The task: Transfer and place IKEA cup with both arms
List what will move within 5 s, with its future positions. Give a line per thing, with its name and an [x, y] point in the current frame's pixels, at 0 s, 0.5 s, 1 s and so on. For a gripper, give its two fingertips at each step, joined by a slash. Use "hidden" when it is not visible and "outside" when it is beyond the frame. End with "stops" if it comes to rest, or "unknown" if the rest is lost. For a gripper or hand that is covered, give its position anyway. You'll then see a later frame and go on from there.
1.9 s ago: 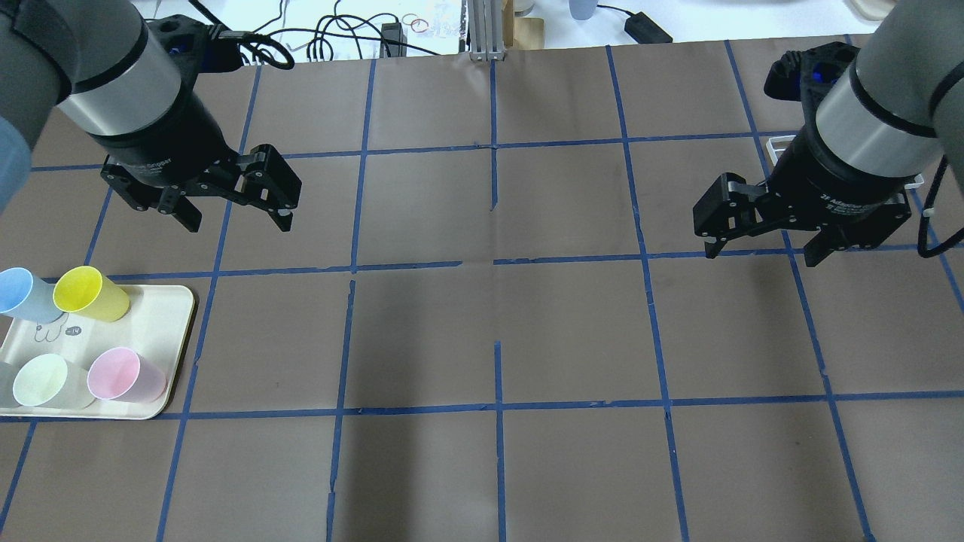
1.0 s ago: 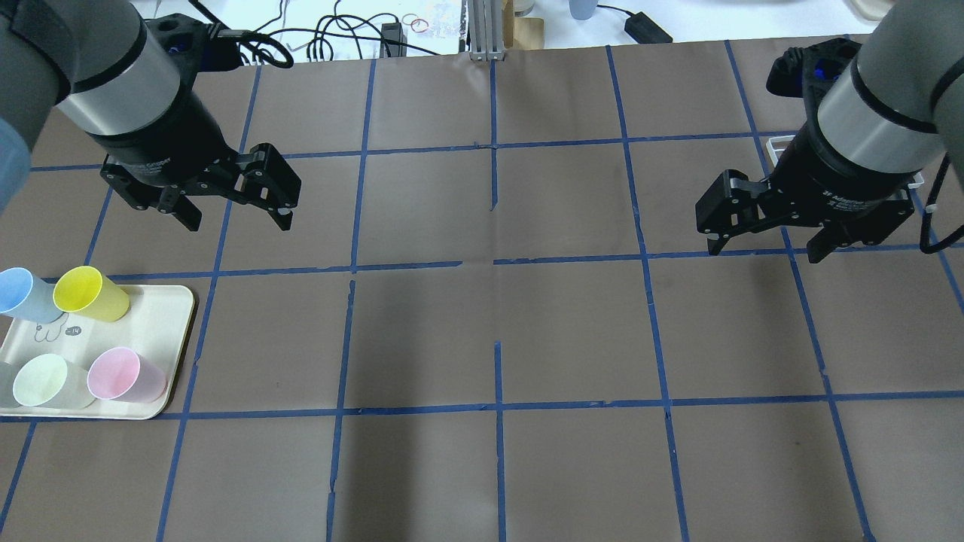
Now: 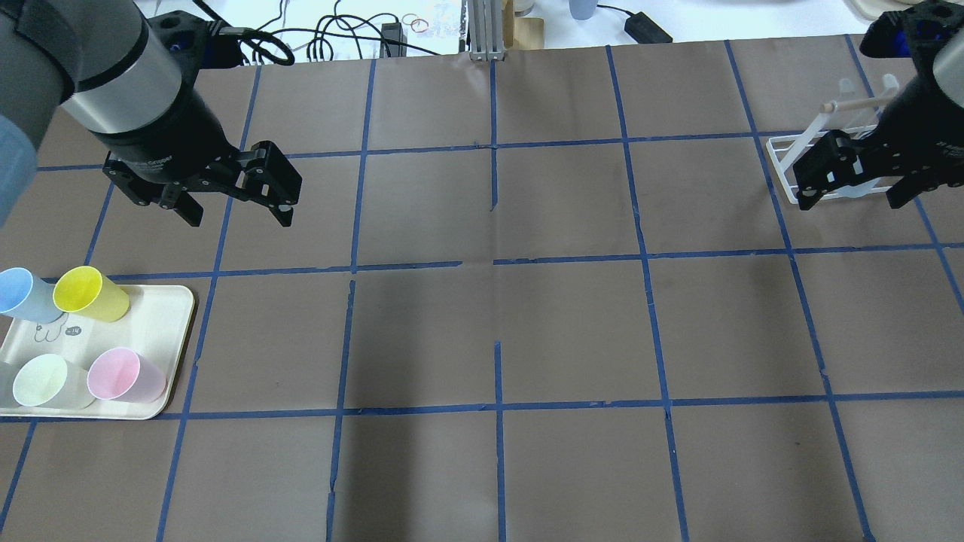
light blue cup: [860, 169] [860, 169] [860, 169] [860, 169] [860, 169] [861, 169] [862, 169] [865, 166] [875, 158] [884, 150] [897, 142]
robot's left gripper: [204, 219]/[286, 219] [206, 218]/[288, 217] [210, 213]/[291, 211] [205, 206]/[287, 204] [199, 206]/[281, 203] stops
robot's right gripper: [805, 201]/[890, 201] [843, 168]/[916, 155] [864, 152]/[927, 131] [854, 150]/[911, 130] [851, 153]/[906, 133] [847, 159]/[900, 139] [845, 163]/[898, 144] [847, 163]/[895, 146] [855, 158]/[892, 144] [876, 142]/[916, 126] [898, 131]/[942, 114]

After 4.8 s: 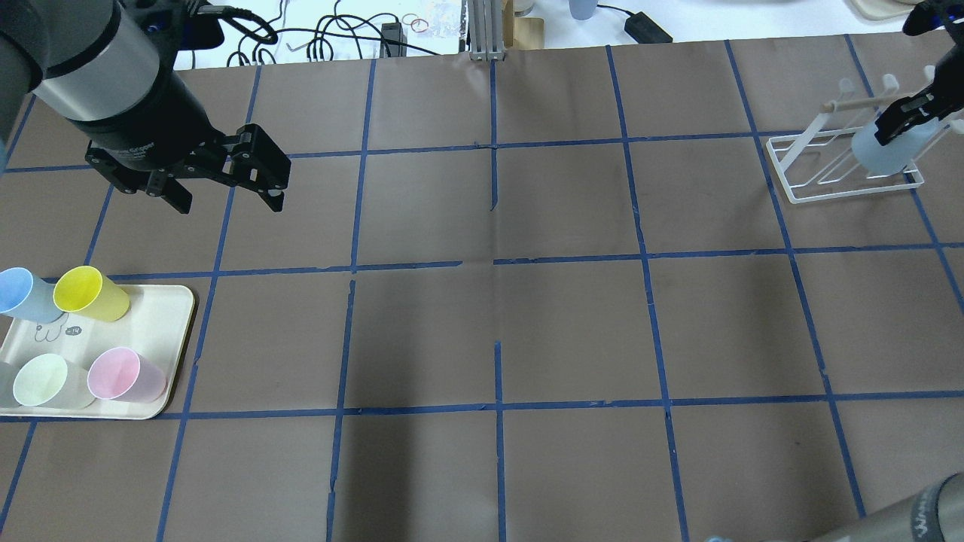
light blue cup: [890, 145] [909, 136] [781, 161] [637, 190] [525, 182] [462, 167] [437, 162] [431, 159] stops
robot's left gripper: [193, 206]/[277, 203] [195, 204]/[279, 200] [225, 211]/[302, 196] [276, 237]/[330, 194] [320, 257]/[349, 205] [332, 252]/[337, 188] [357, 259]/[356, 197] [377, 254]/[371, 190] [391, 230]/[376, 162] [414, 241]/[400, 173] [415, 224]/[397, 159]
robot's right gripper: [887, 136]/[929, 120] [912, 122]/[960, 104] [797, 130]/[851, 123] [622, 168]/[676, 174] [498, 167]/[547, 195] [464, 130]/[495, 180] [445, 123]/[463, 183] [443, 123]/[456, 184] [441, 122]/[451, 185] stops

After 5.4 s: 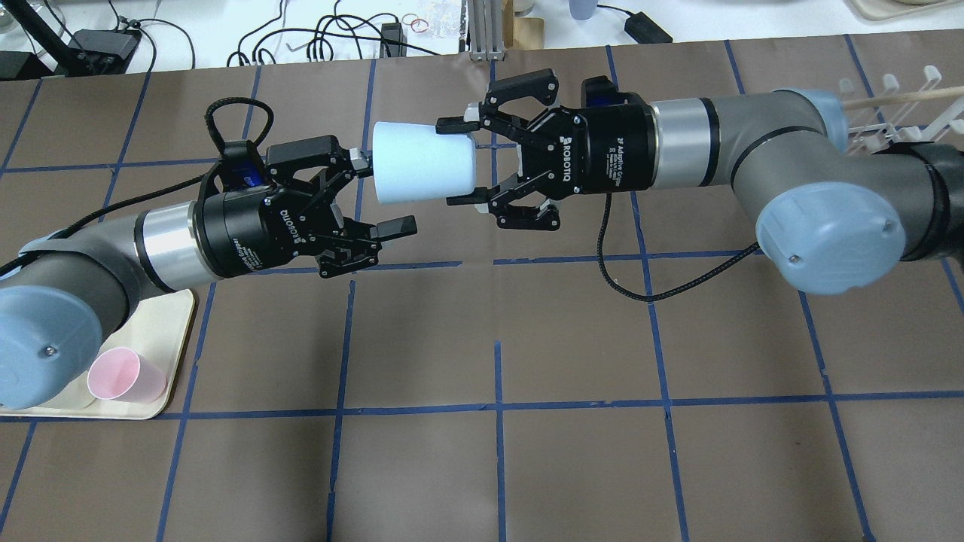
light blue cup: [425, 163] [425, 163] [424, 164] [424, 166] [427, 179] [392, 232] [328, 299] [237, 317] [180, 300] [159, 294] [153, 303]
robot's left gripper: [418, 220]/[402, 161] [420, 215]/[408, 167] [422, 198]/[420, 189] [422, 198]/[421, 193] [421, 199]/[420, 196] [405, 271]/[405, 269] [327, 325]/[329, 324] [210, 320]/[212, 320] [155, 301]/[157, 301] [135, 289]/[137, 290] [134, 298]/[135, 298]
robot's right gripper: [437, 127]/[446, 190] [437, 128]/[446, 191] [437, 128]/[446, 191] [439, 125]/[449, 191] [479, 86]/[485, 178] [590, 77]/[596, 160] [661, 151]/[710, 212] [692, 209]/[770, 245] [675, 243]/[761, 260] [684, 246]/[771, 259] [693, 244]/[780, 258]

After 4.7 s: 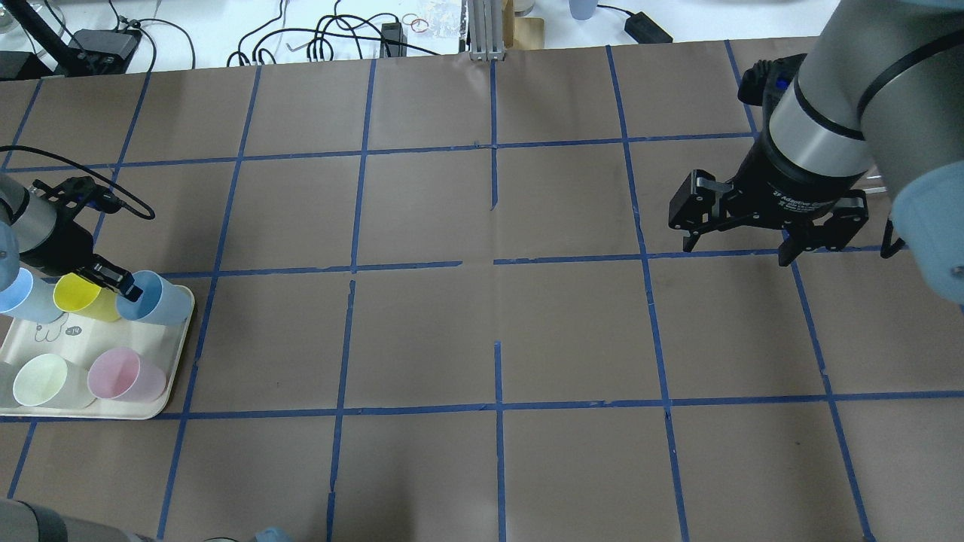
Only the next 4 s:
robot's left gripper: [135, 295]/[136, 295] [131, 299]/[132, 299] [130, 298]/[131, 299] [135, 299]/[138, 300] [125, 292]/[145, 301] [123, 260]/[165, 274] [180, 218]/[240, 227] [230, 172]/[305, 170] [221, 177]/[302, 174]

